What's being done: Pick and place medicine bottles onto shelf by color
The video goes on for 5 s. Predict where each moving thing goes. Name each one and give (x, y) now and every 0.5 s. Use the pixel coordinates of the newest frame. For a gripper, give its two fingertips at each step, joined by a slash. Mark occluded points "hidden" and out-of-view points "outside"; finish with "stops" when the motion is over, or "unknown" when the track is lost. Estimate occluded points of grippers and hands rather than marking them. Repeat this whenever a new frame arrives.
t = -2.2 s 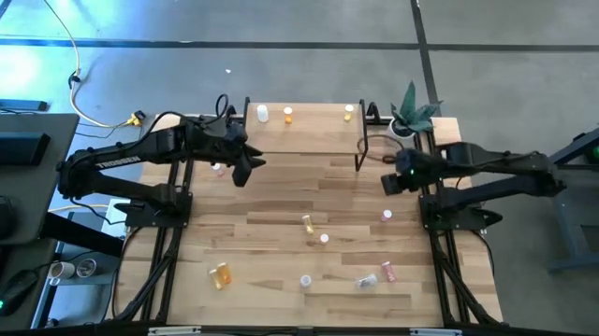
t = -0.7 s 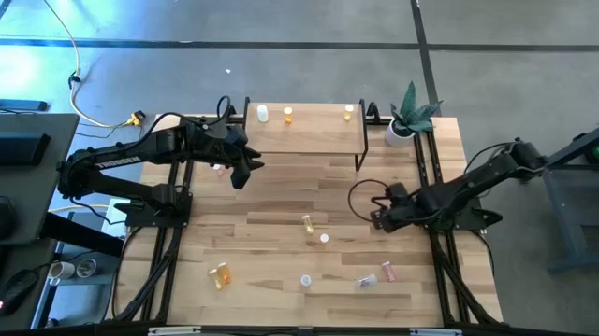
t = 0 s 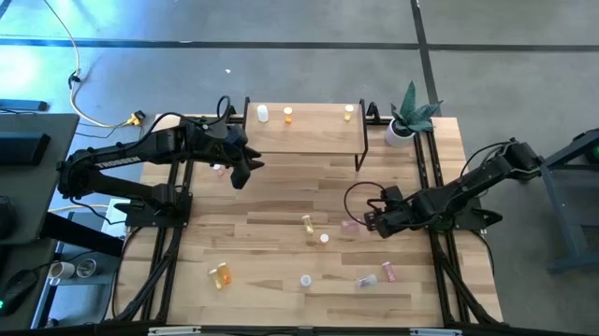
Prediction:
pink medicine bottle: (388, 272) hidden hidden hidden hidden hidden hidden hidden (346, 233) (327, 198) (307, 163)
white labelled medicine bottle: (367, 281) (367, 281) (367, 281) (367, 281) (367, 281) (367, 281) (367, 281) (367, 281) (359, 274) (358, 269) (358, 264)
robot's left gripper: (261, 157)/(264, 165) (261, 158)/(264, 166) (260, 156)/(264, 167) (260, 156)/(264, 167) (260, 156)/(264, 167) (260, 156)/(264, 167) (260, 156)/(264, 167) (262, 164)/(264, 175) (264, 171)/(264, 182) (267, 167)/(266, 181) (277, 153)/(275, 169)
robot's right gripper: (373, 216)/(382, 214) (376, 239)/(385, 237) (380, 259)/(389, 258) (382, 266)/(391, 263) (387, 274)/(396, 272) (385, 278)/(394, 276) (388, 277)/(393, 276) (372, 272)/(376, 271) (345, 243)/(348, 241) (321, 212)/(324, 208) (308, 172)/(310, 167)

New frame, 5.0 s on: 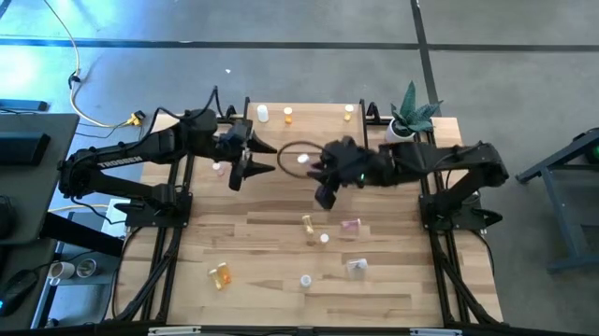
pink medicine bottle: (307, 163) (299, 141) (300, 133) (299, 132) (299, 132) (299, 130) (297, 126) (297, 129) stops
robot's left gripper: (277, 153)/(275, 169) (294, 138)/(292, 155) (304, 129)/(304, 146) (304, 126)/(304, 139) stops
robot's right gripper: (308, 172)/(310, 167) (301, 149)/(302, 144) (301, 142)/(303, 137) (301, 142)/(302, 137) (301, 142)/(302, 137) (301, 144)/(303, 136) (314, 131)/(317, 120) (311, 111)/(312, 99) (303, 127)/(301, 115) (299, 133)/(297, 123) (299, 136)/(297, 126)

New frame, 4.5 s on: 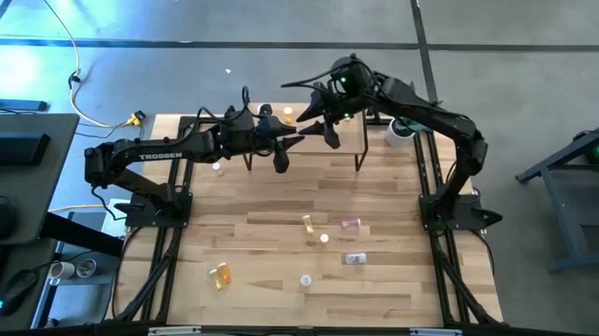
pink medicine bottle: (300, 132) (301, 130) (302, 129) (302, 128) (306, 116) (319, 96) (326, 94) (317, 108) (318, 114) stops
robot's left gripper: (302, 131)/(304, 136) (303, 129)/(305, 134) (302, 128)/(305, 134) (301, 127)/(305, 136) (295, 120)/(301, 132) (287, 94)/(293, 107) (277, 78)/(284, 91) (271, 72)/(278, 84) stops
robot's right gripper: (299, 133)/(297, 123) (299, 136)/(297, 126) (299, 134)/(298, 128) (299, 133)/(298, 127) (301, 124)/(301, 118) (323, 85)/(325, 78) (320, 96)/(323, 91) (312, 110)/(315, 105) (314, 115)/(317, 111) stops

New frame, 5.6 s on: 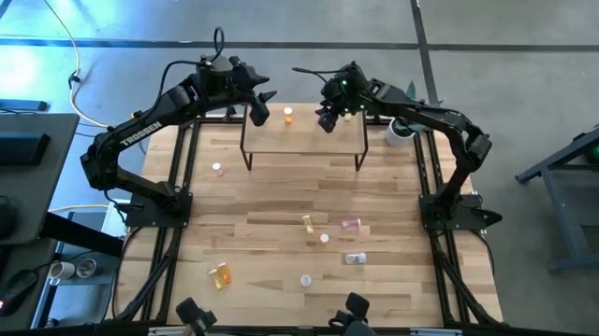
robot's left gripper: (269, 80)/(276, 92) (249, 92)/(255, 103) (244, 134)/(248, 144) (246, 169)/(248, 179) (246, 182)/(246, 193) stops
robot's right gripper: (316, 113)/(320, 106) (318, 107)/(322, 99) (316, 135)/(318, 127) (309, 175)/(311, 166) (314, 220)/(317, 210) (343, 238)/(346, 228) (356, 259)/(357, 250) (332, 265)/(332, 256) (319, 275)/(318, 265) (317, 280)/(317, 269) (314, 289)/(314, 274)

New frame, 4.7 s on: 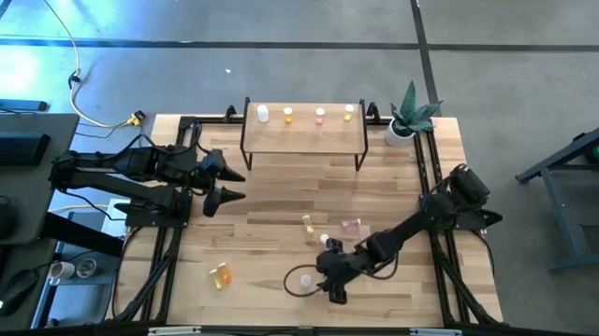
white medicine bottle: (306, 281) (306, 281) (304, 281) (302, 281) (300, 279) (298, 278) (291, 265) (281, 244) (274, 223) (271, 207) (273, 205)
robot's left gripper: (245, 181)/(246, 197) (245, 182)/(245, 198) (245, 182)/(245, 198) (245, 182)/(245, 198) (245, 183)/(245, 198) (245, 183)/(245, 198) (245, 184)/(244, 200) (245, 192)/(241, 208) (246, 184)/(244, 200) (257, 191)/(255, 207) (272, 194)/(269, 209)
robot's right gripper: (316, 284)/(316, 269) (312, 286)/(313, 272) (308, 290)/(308, 275) (301, 290)/(301, 275) (298, 286)/(298, 271) (298, 284)/(298, 275) (289, 274)/(290, 266) (276, 253)/(278, 246) (271, 229)/(273, 222) (272, 215)/(275, 208) (274, 211)/(277, 205)

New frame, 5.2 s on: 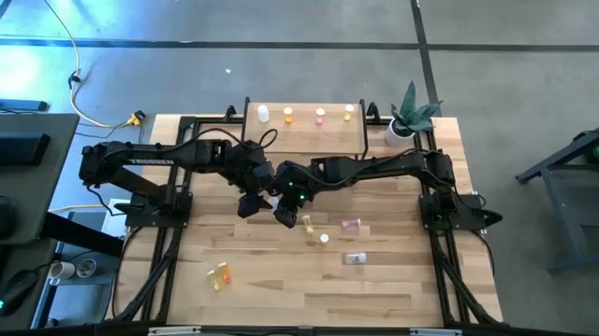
white medicine bottle: (273, 203) (273, 205) (273, 207) (272, 209) (272, 215) (273, 216) (270, 209) (269, 203) stops
robot's left gripper: (274, 195)/(272, 210) (273, 198)/(270, 213) (273, 200)/(269, 214) (272, 201)/(268, 217) (268, 205)/(262, 221) (258, 197)/(253, 214) (265, 194)/(260, 212) (276, 197)/(271, 214) (274, 199)/(270, 214) stops
robot's right gripper: (275, 212)/(277, 205) (274, 214)/(277, 207) (274, 216)/(277, 209) (273, 215)/(276, 209) (273, 224)/(276, 217) (273, 224)/(276, 217) (270, 217)/(273, 210) stops

